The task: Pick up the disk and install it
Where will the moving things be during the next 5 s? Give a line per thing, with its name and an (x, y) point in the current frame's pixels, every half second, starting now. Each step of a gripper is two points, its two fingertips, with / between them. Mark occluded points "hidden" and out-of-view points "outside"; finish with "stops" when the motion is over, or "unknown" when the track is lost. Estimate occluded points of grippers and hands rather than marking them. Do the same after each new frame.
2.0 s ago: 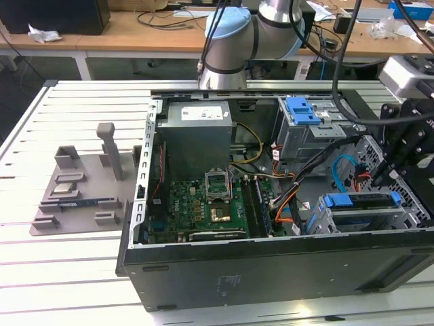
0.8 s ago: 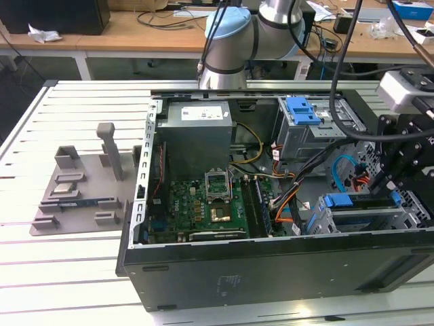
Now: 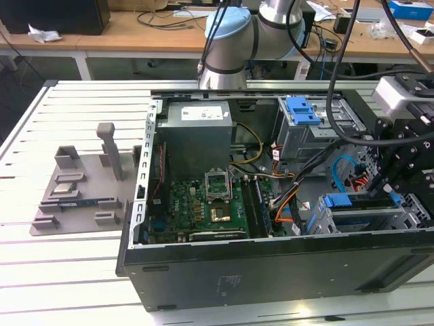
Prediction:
black robot gripper: (366, 191)/(368, 198) (368, 189)/(371, 196) (371, 185)/(375, 192) (375, 175)/(379, 181) (377, 172)/(381, 179) (378, 171)/(382, 178) (378, 169)/(385, 180) (377, 167)/(387, 182) (376, 166)/(387, 180) (369, 165)/(379, 179) (359, 163)/(368, 176)

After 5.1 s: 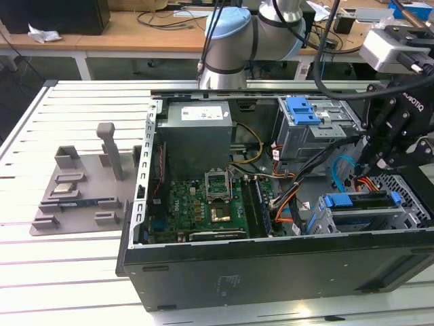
black robot gripper: (357, 162)/(366, 176) (352, 161)/(360, 175) (348, 161)/(357, 174) (348, 161)/(355, 174) (347, 162)/(354, 173) (348, 164)/(353, 174) (349, 168)/(354, 178) (349, 172)/(355, 182) (350, 176)/(356, 186) (352, 180)/(357, 189) (353, 183)/(359, 192)

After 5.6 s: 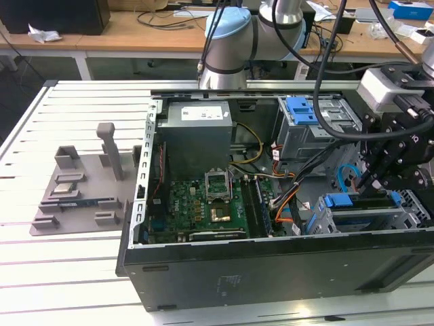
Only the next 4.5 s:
black robot gripper: (355, 186)/(361, 196) (355, 187)/(360, 196) (354, 188)/(359, 197) (353, 189)/(359, 198) (355, 186)/(361, 196) (356, 183)/(363, 195) (358, 180)/(364, 194) (362, 167)/(368, 180) (365, 156)/(372, 169) (368, 153)/(374, 166)

